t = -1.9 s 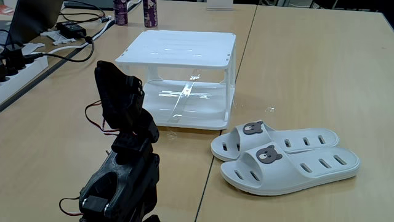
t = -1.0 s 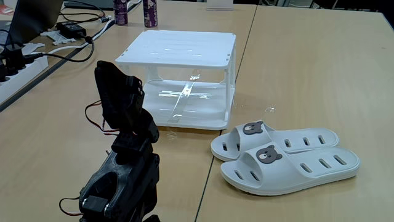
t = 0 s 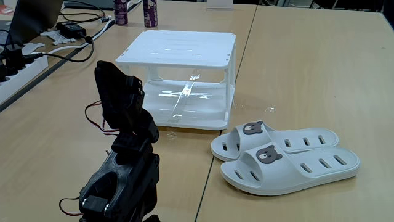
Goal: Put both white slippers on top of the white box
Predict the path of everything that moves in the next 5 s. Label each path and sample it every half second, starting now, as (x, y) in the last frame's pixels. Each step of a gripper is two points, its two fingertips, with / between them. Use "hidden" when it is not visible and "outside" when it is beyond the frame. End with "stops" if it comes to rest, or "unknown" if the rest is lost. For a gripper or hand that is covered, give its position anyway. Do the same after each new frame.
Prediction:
white slipper with bear: (275, 141) (275, 141) (275, 141) (275, 141) (275, 141) (275, 141) (275, 141) (278, 141) (281, 141) (295, 99) (284, 17)
gripper: (99, 67)/(99, 67) (144, 30)/(144, 30) (187, 96)/(187, 96) (181, 115)/(181, 115) (213, 139)/(213, 139) (217, 132)/(214, 140) (233, 125)/(231, 133) (261, 120)/(259, 128) (275, 120)/(275, 122) (289, 81)/(289, 81) outside

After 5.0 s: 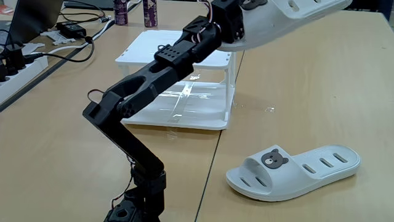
white slipper with bear: (284, 17) (186, 12) (119, 15) (132, 26) (145, 37) (147, 40) stops
gripper: outside outside outside outside (143, 12)/(143, 13) (144, 19)/(143, 26) (144, 21)/(142, 36) (143, 15)/(141, 31) (136, 14)/(134, 31) outside (143, 12)/(143, 12)

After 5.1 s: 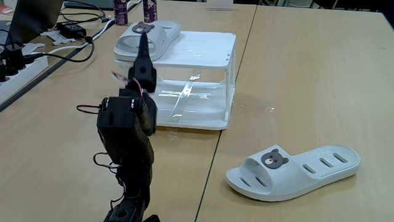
white slipper with bear: (293, 173) (293, 173) (293, 173) (293, 172) (294, 172) (290, 141) (279, 66) (237, 4) (181, 15) (183, 28) (189, 36)
gripper: (146, 36)/(146, 36) (190, 120)/(190, 120) (248, 163)/(248, 163) (261, 153)/(257, 163) (284, 143)/(282, 152) (286, 142)/(286, 142) (321, 38)/(321, 38) outside outside (176, 4)/(176, 4) (181, 11)/(180, 11)

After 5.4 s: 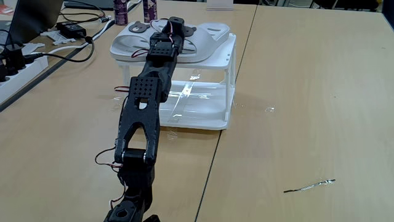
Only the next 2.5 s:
gripper: (182, 24)/(182, 24) (182, 25)/(180, 37) (180, 22)/(177, 35) (172, 15)/(168, 35) outside (132, 12)/(132, 12)

